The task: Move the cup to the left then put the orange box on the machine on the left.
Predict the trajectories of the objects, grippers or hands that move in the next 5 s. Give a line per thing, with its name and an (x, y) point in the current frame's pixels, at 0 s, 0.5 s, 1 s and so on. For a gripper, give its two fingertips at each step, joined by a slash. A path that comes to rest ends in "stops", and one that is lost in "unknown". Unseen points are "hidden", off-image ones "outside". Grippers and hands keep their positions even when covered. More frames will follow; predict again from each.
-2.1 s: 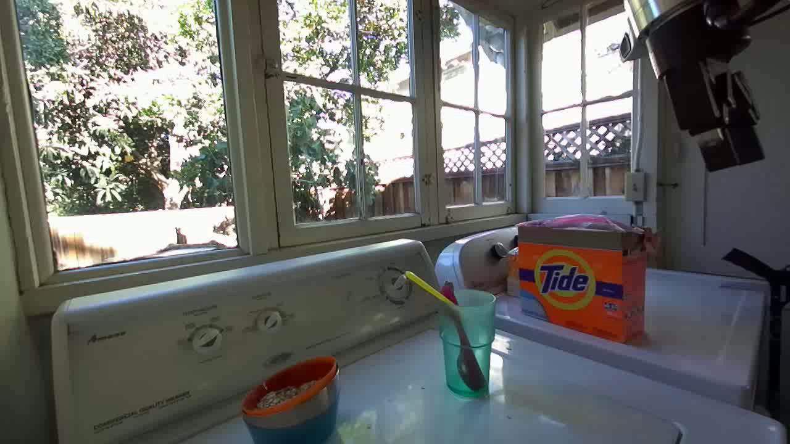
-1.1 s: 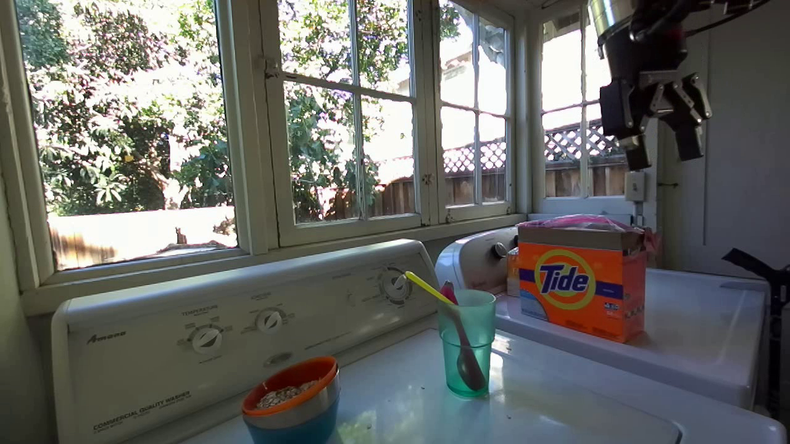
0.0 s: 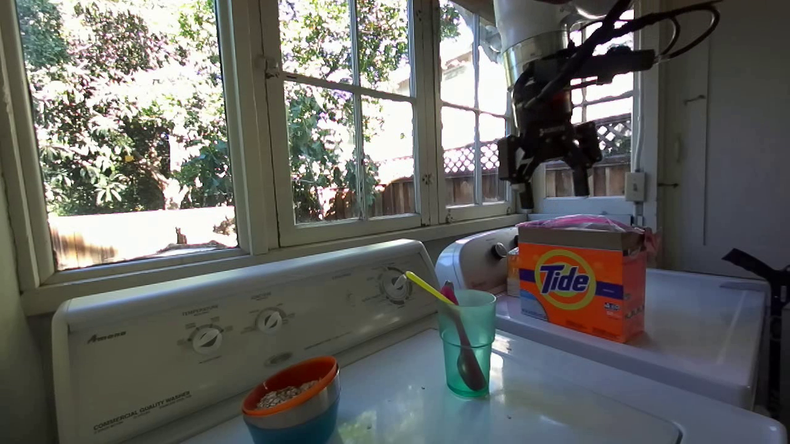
green plastic cup with utensils: (468, 343) (468, 343) (468, 343) (468, 343) (468, 343) (467, 334) (465, 317) (469, 288) (484, 237) (437, 170) (374, 176)
gripper: (581, 197)/(531, 209) (518, 229)/(478, 235) (507, 271)/(472, 282) (507, 290)/(472, 303) (508, 301)/(477, 313) (491, 305)/(481, 309) (489, 302)/(487, 303) (482, 255)/(480, 256) (507, 204)/(505, 204) (471, 127)/(467, 127) (405, 132)/(401, 131)

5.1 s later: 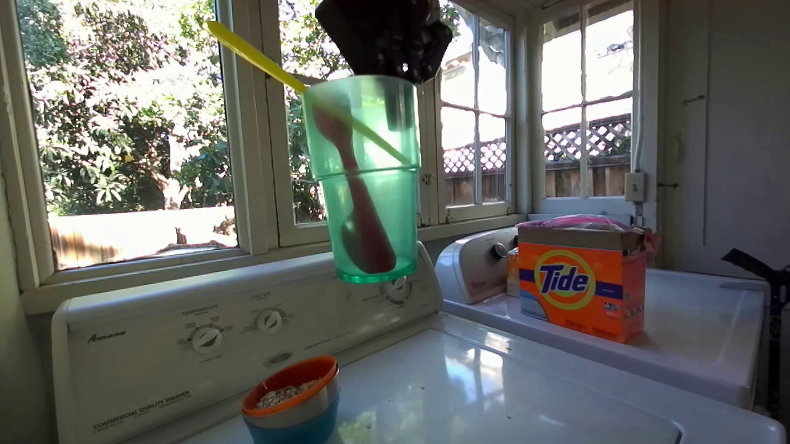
green plastic cup with utensils: (365, 178) (306, 244) (259, 302) (229, 348) (200, 395) (202, 407) (203, 420) (205, 431) stops
gripper: (406, 131)/(402, 131) (376, 160)/(372, 160) (294, 251)/(289, 252) (276, 326)/(271, 329) (258, 325)/(253, 327) (239, 398)/(234, 401) (252, 403)/(248, 406) (288, 413)/(255, 438) (310, 383)/(233, 441) (327, 323)/(243, 368) (447, 290)/(360, 344)

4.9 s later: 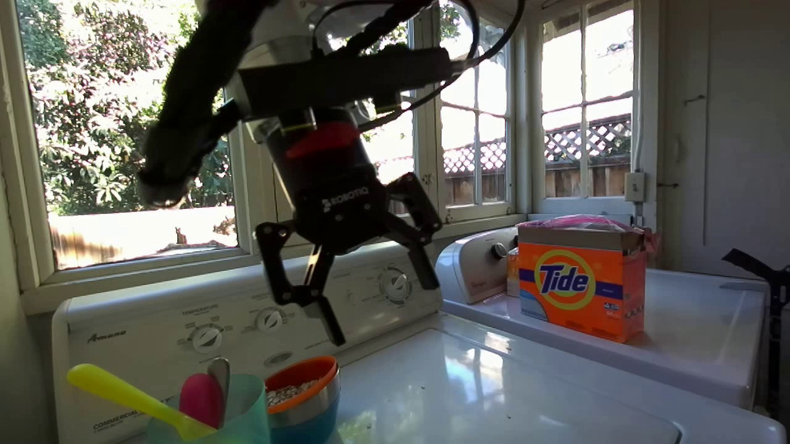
gripper: (425, 291)/(341, 341) (489, 289)/(400, 350) (509, 296)/(448, 345) (518, 279)/(483, 302) (520, 275)/(486, 297) (565, 244)/(534, 263) (565, 236)/(535, 254) (575, 226)/(546, 243) (571, 230)/(542, 244) (566, 253)/(535, 262) (564, 256)/(546, 261)

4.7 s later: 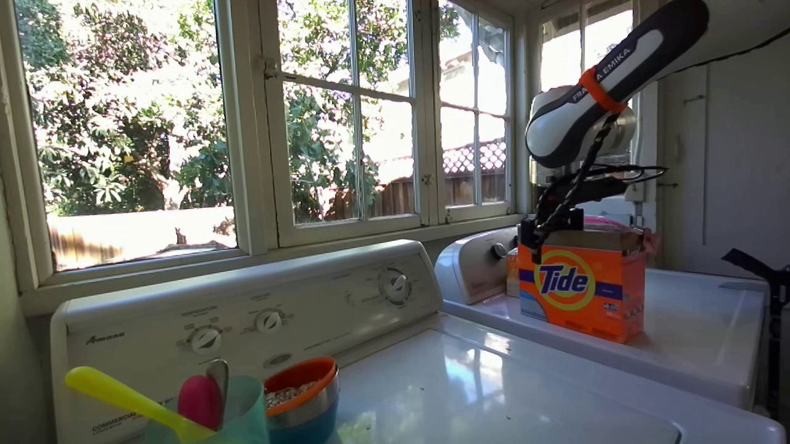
orange Tide box: (581, 280) (581, 280) (589, 279) (595, 277) (580, 252) (555, 231) (533, 220) (514, 228) (511, 237) (490, 247) (456, 255)
gripper: (567, 253)/(538, 262) (561, 255)/(550, 258) (559, 255)/(557, 256) (567, 249)/(566, 249) (555, 225)/(554, 225) (533, 204)/(532, 204) (502, 184)/(501, 184) (499, 207)/(499, 208) (498, 219)/(498, 220) (489, 229)/(489, 230) (458, 242)/(459, 243)

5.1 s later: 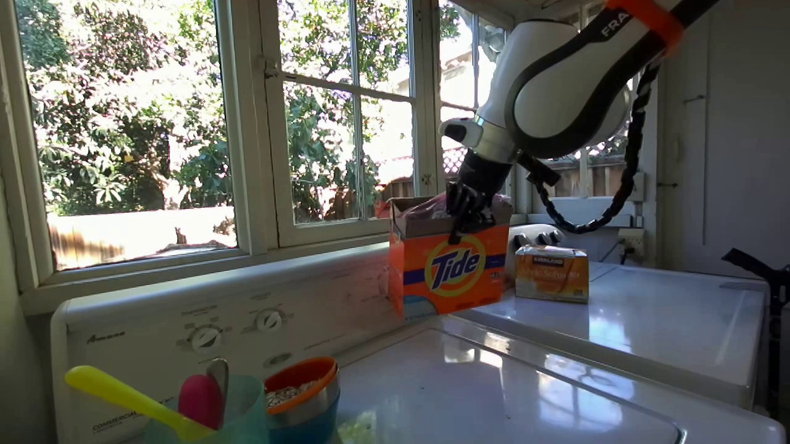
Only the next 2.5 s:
orange Tide box: (447, 257) (402, 271) (389, 278) (417, 278) (431, 300) (433, 311)
gripper: (451, 241)/(452, 243) (422, 252)/(424, 254) (411, 262)/(413, 264) (444, 258)/(445, 259) (449, 269)/(451, 271) (434, 251)/(451, 263)

